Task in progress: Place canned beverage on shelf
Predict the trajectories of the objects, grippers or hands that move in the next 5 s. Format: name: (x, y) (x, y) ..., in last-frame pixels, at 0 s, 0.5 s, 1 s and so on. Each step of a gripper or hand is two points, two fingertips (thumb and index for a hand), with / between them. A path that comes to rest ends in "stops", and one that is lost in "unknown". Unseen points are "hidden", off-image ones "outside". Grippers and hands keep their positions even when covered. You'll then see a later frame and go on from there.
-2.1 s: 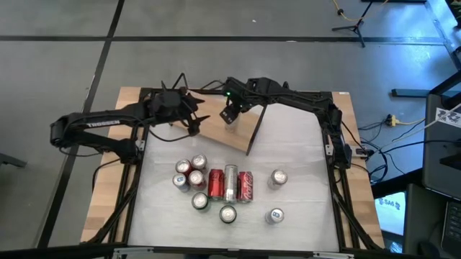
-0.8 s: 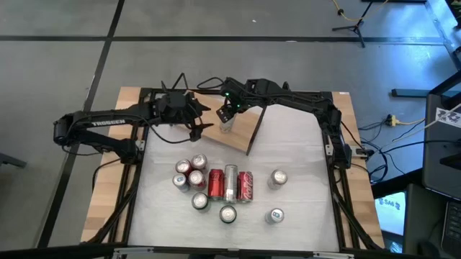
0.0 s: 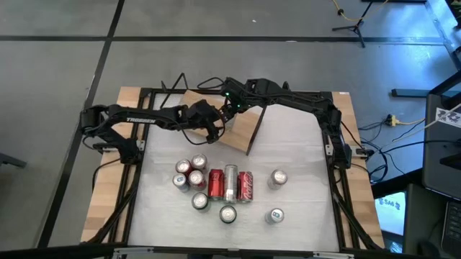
robot's left gripper: (219, 115)/(223, 127) (219, 114)/(223, 126) (219, 114)/(223, 126) (219, 114)/(223, 126) (217, 114)/(221, 126) (207, 113)/(211, 126) (204, 118)/(208, 131) stops
robot's right gripper: (225, 111)/(235, 105) (225, 111)/(235, 105) (225, 111)/(235, 105) (223, 112)/(236, 104) (223, 112)/(236, 101) (223, 112)/(226, 92) (231, 122)/(220, 104) (232, 123)/(221, 107) (232, 125)/(221, 109) stops

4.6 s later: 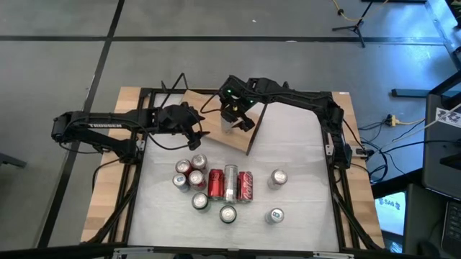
silver can with dark top: (227, 120) (227, 121) (228, 121) (231, 117) (241, 110) (250, 107) (253, 107) (253, 108) (255, 110) stops
robot's right gripper: (232, 127)/(221, 111) (232, 127)/(221, 111) (230, 123)/(224, 113) (233, 120)/(229, 108) (241, 109)/(240, 97) (248, 106)/(248, 94) (252, 102)/(255, 91) (253, 106)/(257, 95) (254, 109)/(258, 97) stops

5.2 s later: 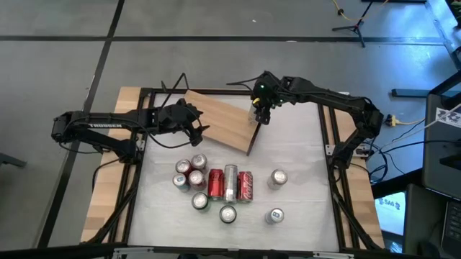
robot's left gripper: (204, 113)/(210, 126) (204, 113)/(210, 126) (204, 113)/(210, 126) (204, 113)/(210, 126) (204, 113)/(210, 126) (204, 113)/(210, 126) (204, 114)/(210, 126) (205, 116)/(210, 129) (206, 122)/(211, 135) stops
robot's right gripper: (255, 111)/(259, 100) (255, 111)/(259, 100) (255, 114)/(260, 98) (254, 113)/(259, 97) (255, 107)/(261, 91) (249, 121)/(250, 104) (257, 170)/(253, 150) (273, 210)/(271, 186) (274, 230)/(272, 205) stops

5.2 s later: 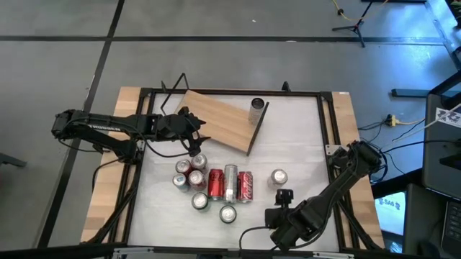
silver and blue can: hidden hidden hidden hidden (274, 216) (274, 216) (274, 216) hidden hidden (246, 149) (239, 114)
robot's right gripper: (275, 228)/(275, 205) (273, 229)/(273, 207) (272, 229)/(275, 207) (266, 223)/(275, 205) (269, 222)/(279, 204) (269, 223)/(279, 206) (271, 220)/(276, 210) (267, 223)/(270, 210) (261, 199)/(259, 185) (249, 152)/(246, 139) (243, 115)/(240, 103)

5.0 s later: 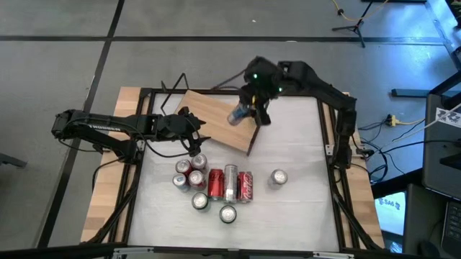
silver and blue can: (239, 114) (239, 100) (240, 104) (242, 106) (241, 106) (239, 104) (241, 106) stops
human hand: outside (256, 258)/(261, 254) (254, 258)/(258, 248) (254, 258)/(258, 247) (253, 258)/(256, 245) (253, 258)/(257, 245) stops
robot's right gripper: (243, 115)/(240, 103) (241, 102)/(239, 92) (241, 105)/(239, 96) (243, 108)/(241, 99) (242, 108)/(240, 98) (240, 105)/(239, 96) (240, 106)/(240, 96) stops

